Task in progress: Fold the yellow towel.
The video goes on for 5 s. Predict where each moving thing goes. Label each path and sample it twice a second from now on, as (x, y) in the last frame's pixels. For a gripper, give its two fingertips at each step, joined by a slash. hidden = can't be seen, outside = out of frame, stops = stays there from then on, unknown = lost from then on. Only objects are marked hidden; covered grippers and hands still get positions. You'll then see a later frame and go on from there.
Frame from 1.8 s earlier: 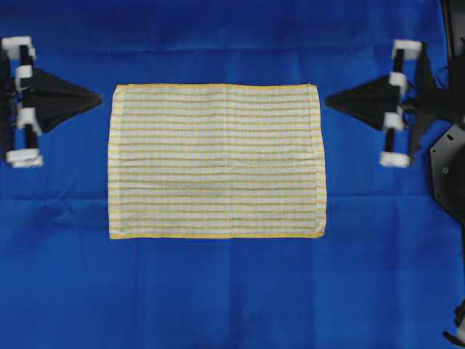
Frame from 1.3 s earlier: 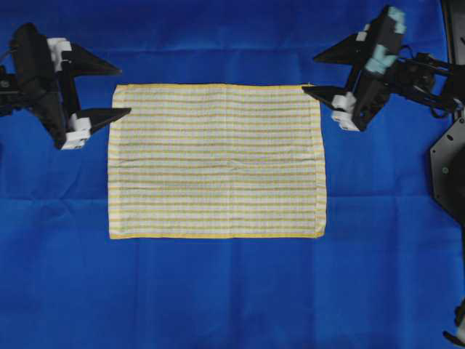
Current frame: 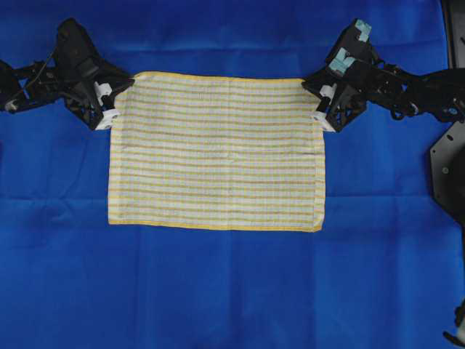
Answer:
yellow checked towel: (217, 153) (217, 152) (217, 155) (216, 171) (216, 188) stops
robot's left gripper: (127, 82)/(130, 87) (125, 86)/(128, 91) (128, 90)/(130, 95) (127, 133)/(128, 139) (116, 186)/(116, 192) (120, 191)/(119, 197) (119, 177)/(117, 212) (126, 152)/(127, 185) (124, 130)/(130, 160) (123, 133)/(130, 162) (124, 150)/(125, 154)
robot's right gripper: (307, 85)/(310, 80) (307, 76)/(311, 71) (309, 80)/(313, 76) (310, 133)/(312, 127) (319, 179)/(319, 172) (314, 198)/(315, 191) (306, 224)/(309, 186) (303, 186)/(311, 150) (304, 164)/(318, 133) (305, 167)/(319, 137) (312, 159)/(314, 154)

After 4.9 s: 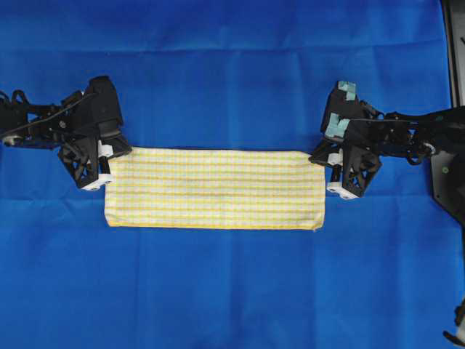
yellow checked towel: (215, 189) (214, 183) (214, 169) (220, 143) (239, 125) (259, 119) (284, 119) (291, 123) (268, 136) (244, 149) (230, 154)
robot's left gripper: (125, 150)/(126, 153) (119, 149)/(119, 152) (125, 138)/(125, 142) (138, 163)/(138, 167) (189, 207)/(189, 212) (257, 221)/(257, 226) (293, 228)/(292, 233) (320, 233)/(319, 238) (267, 239)/(267, 244) (219, 245)/(218, 250) (213, 239)/(209, 261)
robot's right gripper: (313, 159)/(314, 154) (310, 149)/(312, 145) (313, 137)/(315, 132) (310, 92)/(312, 87) (300, 23)/(303, 19) outside (286, 3)/outside (304, 12)/(308, 8) (258, 24)/(262, 19) (219, 37)/(222, 32) (216, 43)/(219, 38)

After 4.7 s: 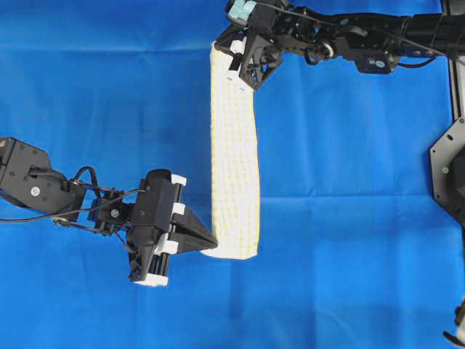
yellow checked towel: (234, 155) (227, 153) (219, 151) (217, 150) (217, 150) (217, 150) (217, 150) (217, 147) (217, 151) (217, 157) (217, 164)
robot's left gripper: (216, 245)/(215, 249) (204, 235)/(199, 261) (179, 214)/(175, 241) (169, 143)/(170, 170) (166, 114)/(171, 147) (169, 35)/(190, 68) (179, 33)/(200, 61) (190, 46)/(192, 49) (185, 43)/(188, 47) (184, 38)/(186, 42) (181, 67)/(183, 71)
robot's right gripper: (218, 41)/(221, 36) (209, 54)/(224, 31) (237, 65)/(254, 36) (267, 107)/(279, 73) (265, 93)/(281, 55) (252, 51)/(277, 22) (244, 56)/(270, 34) (252, 54)/(257, 50) (253, 49)/(258, 44) (253, 44)/(258, 39) (252, 74)/(257, 68)

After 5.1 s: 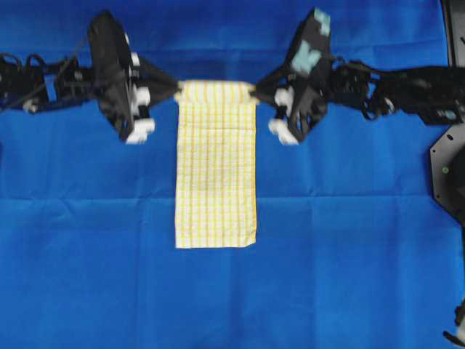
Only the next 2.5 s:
yellow checked towel: (217, 165) (216, 185) (216, 193) (216, 195) stops
robot's left gripper: (181, 83)/(183, 88) (181, 170)/(181, 175) (180, 217)/(180, 223) (182, 218)/(181, 224) (176, 208)/(172, 242) (131, 188)/(122, 225)
robot's right gripper: (253, 91)/(256, 84) (252, 167)/(254, 160) (253, 209)/(254, 201) (250, 220)/(252, 205) (250, 238)/(254, 200) (318, 206)/(315, 163)

